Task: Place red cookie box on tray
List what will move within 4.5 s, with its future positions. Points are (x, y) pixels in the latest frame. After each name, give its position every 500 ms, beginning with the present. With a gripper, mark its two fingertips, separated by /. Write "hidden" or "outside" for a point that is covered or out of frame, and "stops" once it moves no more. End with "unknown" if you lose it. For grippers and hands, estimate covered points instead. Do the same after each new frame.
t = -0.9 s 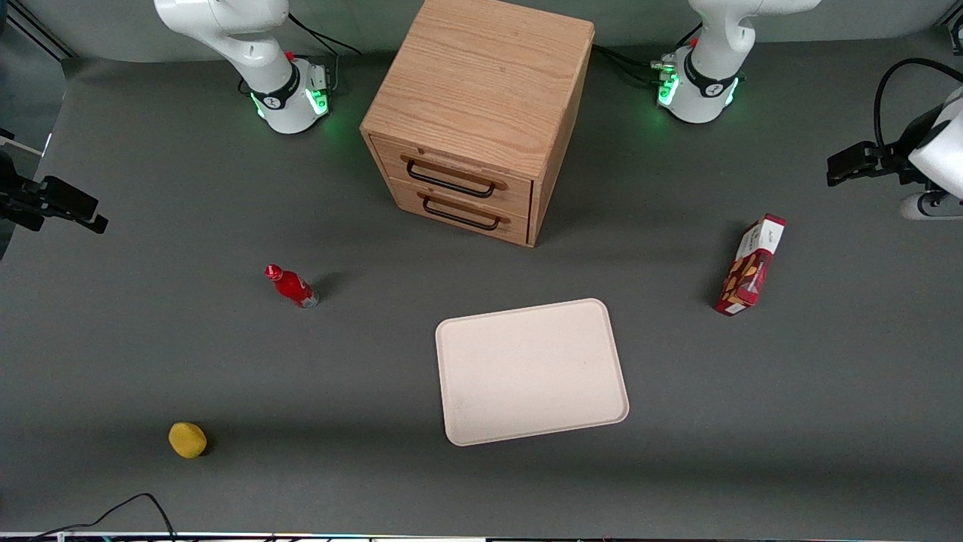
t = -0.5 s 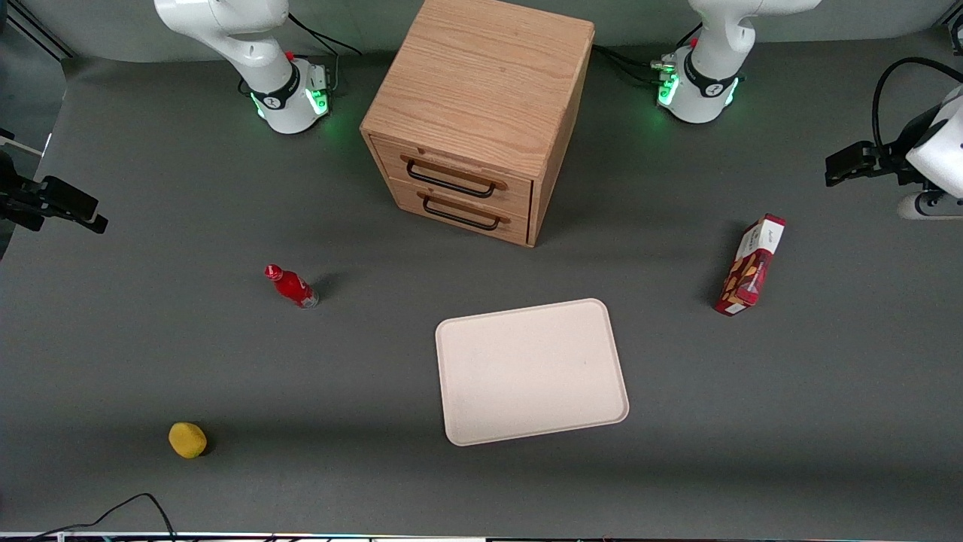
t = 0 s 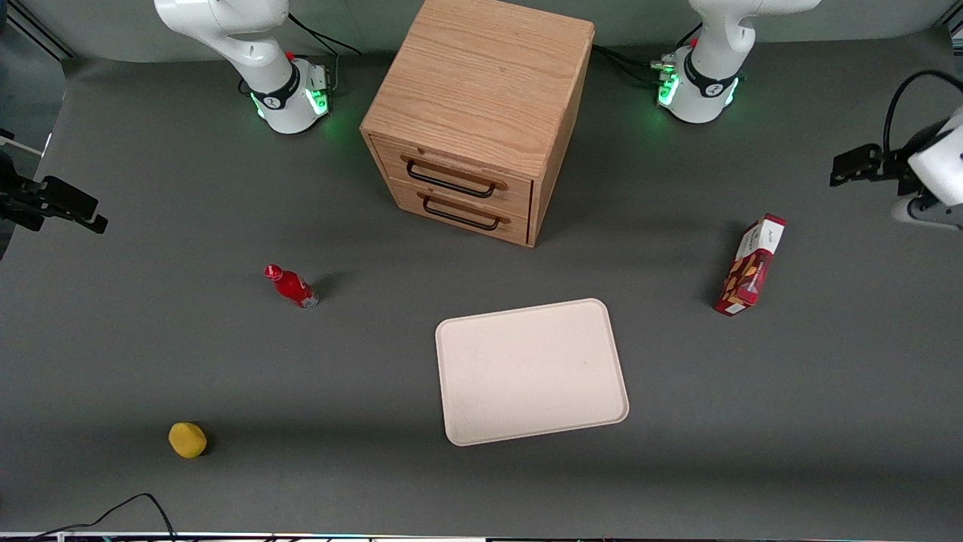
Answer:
red cookie box: (751, 265) (750, 265) (750, 265) (752, 265) (754, 265) (683, 267) (626, 320) (598, 349) stops
right gripper: (835, 160)/(832, 182) (803, 192)/(803, 212) (771, 225)/(774, 242) (748, 253)/(752, 268) (753, 253)/(751, 270) (676, 259)/(679, 274) (617, 316)/(625, 328) (605, 333)/(612, 345) (682, 279)/(683, 295) (819, 179)/(814, 200)

